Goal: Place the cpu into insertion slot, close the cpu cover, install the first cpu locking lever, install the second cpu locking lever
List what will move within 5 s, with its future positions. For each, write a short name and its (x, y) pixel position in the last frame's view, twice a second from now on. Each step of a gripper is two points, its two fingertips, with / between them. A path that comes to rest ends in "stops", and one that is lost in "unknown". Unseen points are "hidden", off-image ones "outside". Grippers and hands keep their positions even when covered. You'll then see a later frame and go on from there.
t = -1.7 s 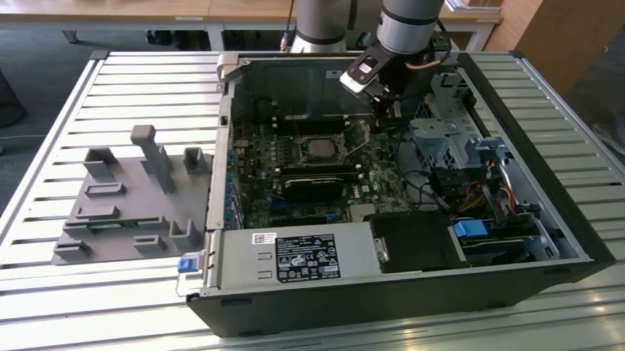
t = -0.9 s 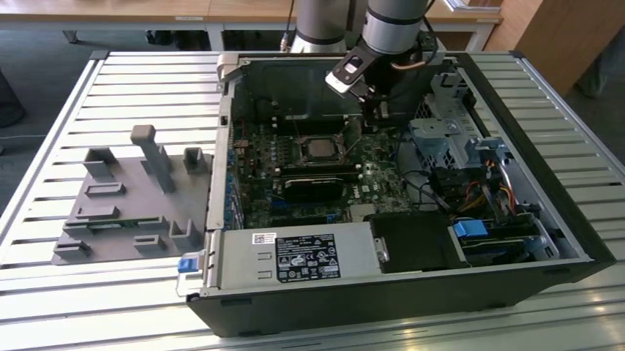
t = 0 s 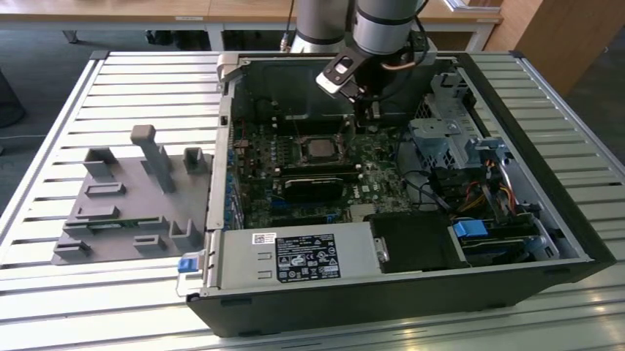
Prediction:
metal CPU socket cover: (346, 135) (344, 134) (342, 134) (340, 134) (332, 139) (321, 147) stops
gripper: (356, 138)/(355, 138) (354, 139)/(353, 138) (352, 139)/(352, 139) (350, 139)/(350, 139) (348, 140)/(348, 139) (345, 140)/(345, 140) (341, 141)/(341, 141) (336, 142)/(336, 142) (331, 142)/(331, 142) (328, 142)/(328, 142) (326, 143)/(326, 142)

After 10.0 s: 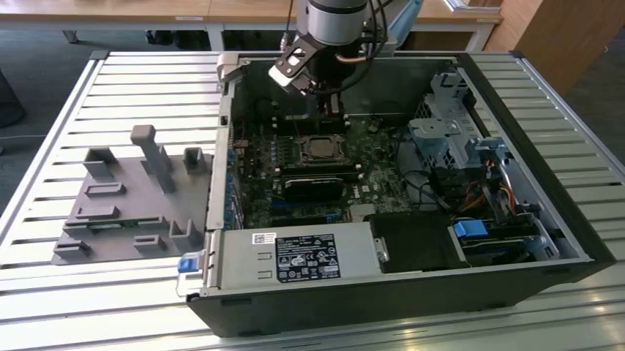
gripper: (323, 134)/(323, 134) (323, 132)/(323, 132) (323, 129)/(323, 128) (324, 125)/(324, 125) (324, 121)/(324, 121) (325, 116)/(325, 116) stops

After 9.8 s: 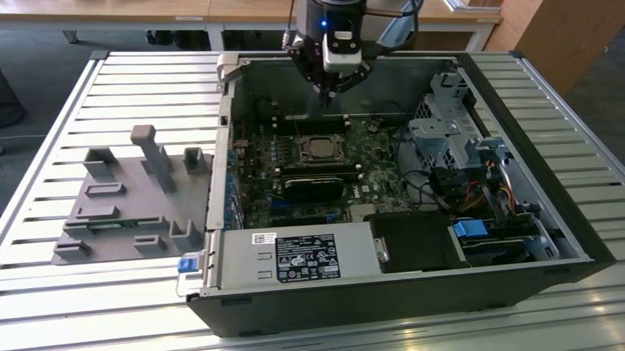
gripper: (324, 112)/(323, 112) (323, 112)/(323, 112) (323, 112)/(323, 112) (323, 112)/(323, 112) (323, 112)/(323, 112) (323, 112)/(323, 112) (323, 113)/(323, 113) (321, 114)/(321, 114) (321, 117)/(320, 117) (319, 119)/(318, 119) (312, 121)/(311, 121)

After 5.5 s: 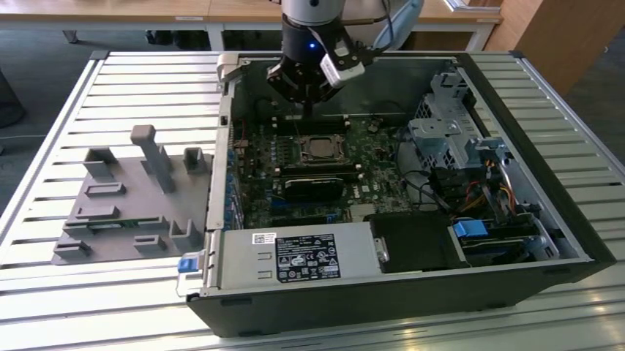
gripper: (306, 124)/(306, 124) (302, 126)/(302, 126) (297, 128)/(296, 128) (289, 131)/(288, 131) (287, 130)/(287, 130) (286, 129)/(286, 129) (285, 128)/(285, 128) (285, 127)/(284, 127) stops

